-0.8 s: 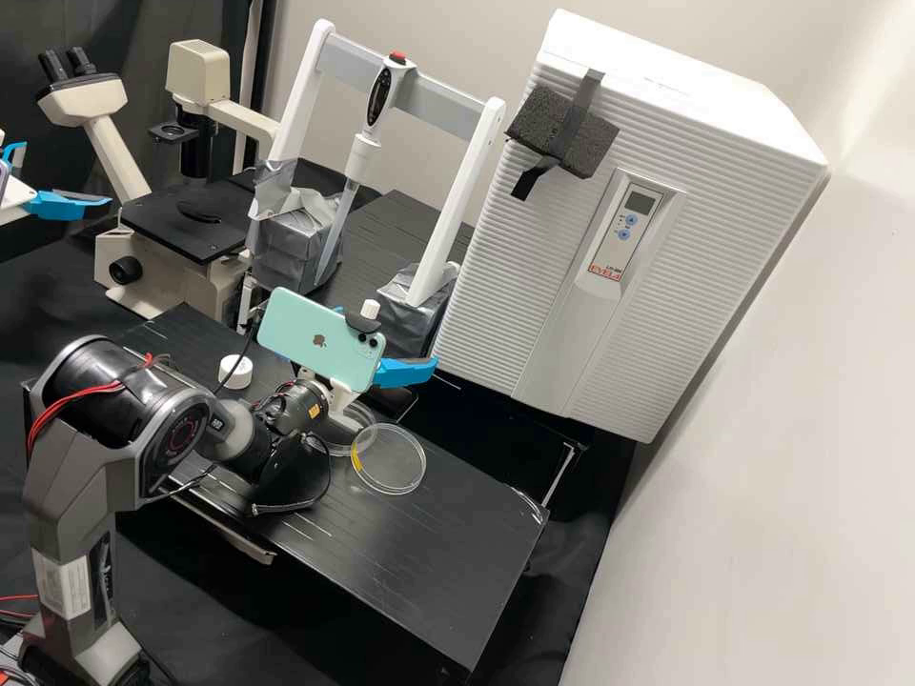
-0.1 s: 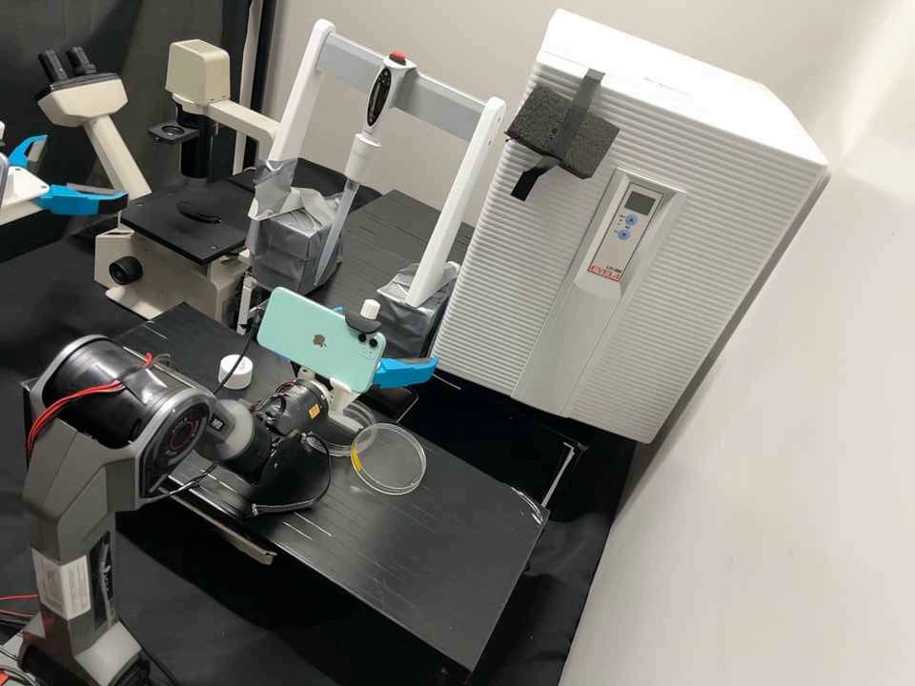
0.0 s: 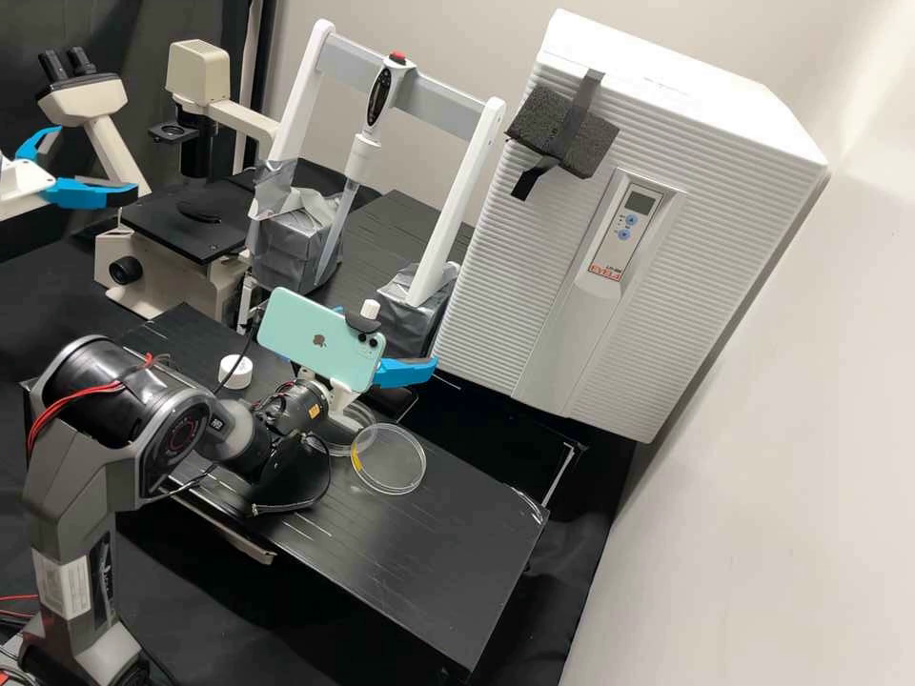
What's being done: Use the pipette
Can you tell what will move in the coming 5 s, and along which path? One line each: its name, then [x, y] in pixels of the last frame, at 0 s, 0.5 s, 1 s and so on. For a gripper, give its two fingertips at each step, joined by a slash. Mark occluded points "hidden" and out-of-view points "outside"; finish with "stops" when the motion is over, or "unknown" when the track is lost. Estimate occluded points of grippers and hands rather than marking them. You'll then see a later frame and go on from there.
robot's left gripper: [125, 187]/[52, 136] [148, 189]/[101, 124] [159, 211]/[109, 149] [154, 224]/[103, 163] stops
robot's right gripper: [434, 365]/[340, 312] [434, 365]/[340, 312] [418, 261]/[308, 205] [412, 183]/[301, 134] [385, 164]/[359, 152] [388, 154]/[361, 142] [390, 157]/[363, 145] [389, 149]/[362, 137] [385, 146]/[358, 135] [383, 145]/[356, 135] [385, 136]/[358, 125]

